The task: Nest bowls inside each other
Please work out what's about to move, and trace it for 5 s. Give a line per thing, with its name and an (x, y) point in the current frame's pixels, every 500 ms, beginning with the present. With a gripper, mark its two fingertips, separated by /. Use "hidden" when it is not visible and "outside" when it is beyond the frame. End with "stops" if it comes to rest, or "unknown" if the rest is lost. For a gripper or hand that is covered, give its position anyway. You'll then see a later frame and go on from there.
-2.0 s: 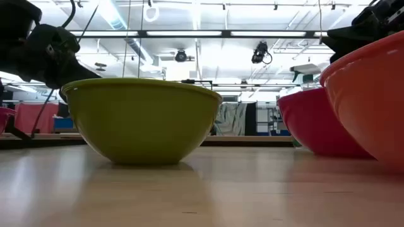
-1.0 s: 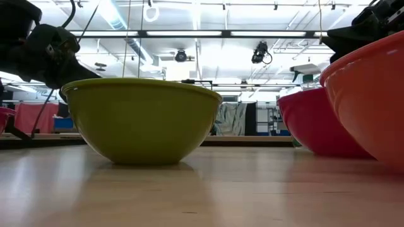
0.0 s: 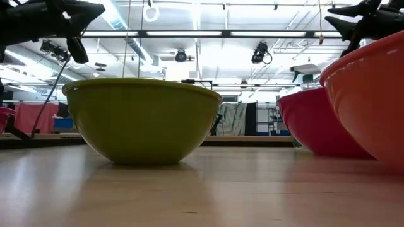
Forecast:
orange bowl: (388, 101) (388, 101) (388, 101) (388, 101) (388, 101) (390, 100) (388, 92) (369, 82) (343, 52) (337, 32) (351, 96)
robot's left gripper: (105, 7)/(105, 6) (107, 14)/(107, 13) (112, 13)/(112, 12) (139, 24)/(142, 20) (149, 32)/(158, 18) (148, 36)/(157, 23) (146, 30)/(153, 13) (141, 19)/(147, 1) (141, 19)/(147, 0) (141, 19)/(147, 0) (140, 28)/(147, 11)
robot's right gripper: (328, 11)/(325, 18) (334, 6)/(331, 13) (300, 34)/(300, 41) (310, 12)/(306, 18) (344, 29)/(313, 48) (363, 77)/(322, 90) (337, 92)/(333, 93) (303, 46)/(300, 48) (274, 19)/(272, 21) (291, 11)/(289, 14) (315, 68)/(314, 69)

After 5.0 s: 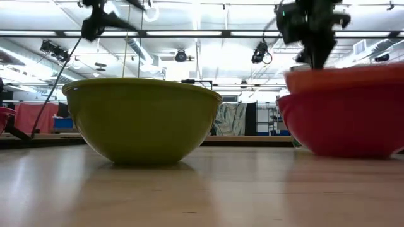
lime green bowl: (142, 119) (142, 119) (142, 119) (198, 89) (263, 55) hidden hidden hidden hidden hidden hidden
robot's left gripper: (139, 33)/(147, 16) (127, 95)/(140, 83) (119, 117)/(132, 107) (124, 122)/(125, 121) (219, 69)/(220, 68) (281, 77)/(282, 77) (274, 92)/(289, 79) (220, 87)/(225, 84) (136, 102)/(141, 106) (124, 124)/(125, 131) (120, 140)/(120, 142)
robot's right gripper: (316, 72)/(315, 73) (324, 91)/(321, 96) (302, 48)/(300, 55) (295, 27)/(294, 34) (298, 14)/(298, 23) outside outside outside/(313, 11) (291, 4)/(293, 16) (274, 11)/(276, 24) (266, 8)/(268, 21)

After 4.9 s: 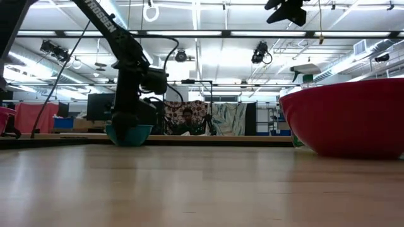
teal bowl: (128, 134) (126, 124) (208, 74) hidden hidden hidden hidden hidden hidden hidden hidden
small pink bowl: (2, 121) (2, 121) (2, 121) (2, 121) (2, 121) (2, 121) (2, 121) (2, 121) (2, 121) (3, 122) (52, 107)
robot's left gripper: (120, 138)/(120, 142) (129, 129)/(129, 129) (216, 74)/(216, 74) (311, 55)/(311, 55) (337, 87)/(342, 85) (303, 58)/(313, 52) (216, 49)/(211, 41) (50, 70)/(43, 53) outside outside (25, 101)/(25, 100)
robot's right gripper: (267, 9)/(268, 22) (266, 10)/(268, 22) (275, 21)/(279, 30) outside outside outside outside/(302, 0) outside/(298, 4) (284, 3)/(287, 13) (284, 4)/(287, 14) outside/(284, 10)

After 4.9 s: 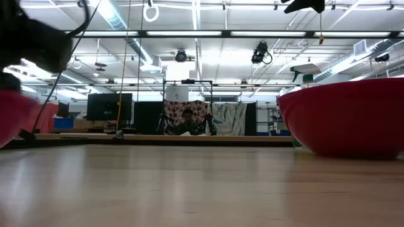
small pink bowl: (8, 117) (176, 80) (277, 82) hidden hidden hidden hidden hidden hidden hidden hidden
robot's left gripper: outside (169, 91)/(169, 91) (305, 45)/(306, 44) (317, 94)/(324, 88) (309, 60)/(320, 51) (295, 21)/(300, 15) (265, 14)/(267, 8) (251, 15)/(253, 9) (171, 33)/(172, 24) (126, 52)/(126, 44) (117, 60)/(116, 52)
robot's right gripper: (283, 2)/(285, 12) outside/(279, 2) outside outside outside outside outside outside/(311, 6) outside/(316, 13) (312, 25)/(311, 38) (306, 45)/(306, 58)

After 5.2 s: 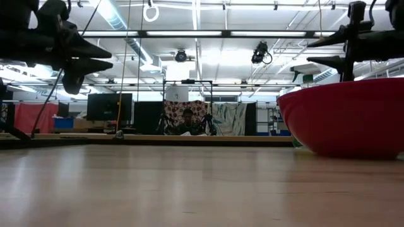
robot's left gripper: (112, 65)/(111, 57) (106, 71)/(106, 63) (106, 75)/(106, 68) (106, 74)/(106, 70) (107, 71)/(107, 66) stops
robot's right gripper: (306, 47)/(306, 59) (311, 47)/(311, 55) (314, 30)/(313, 37) (313, 64)/(313, 69) (313, 59)/(312, 64) (308, 73)/(308, 77) stops

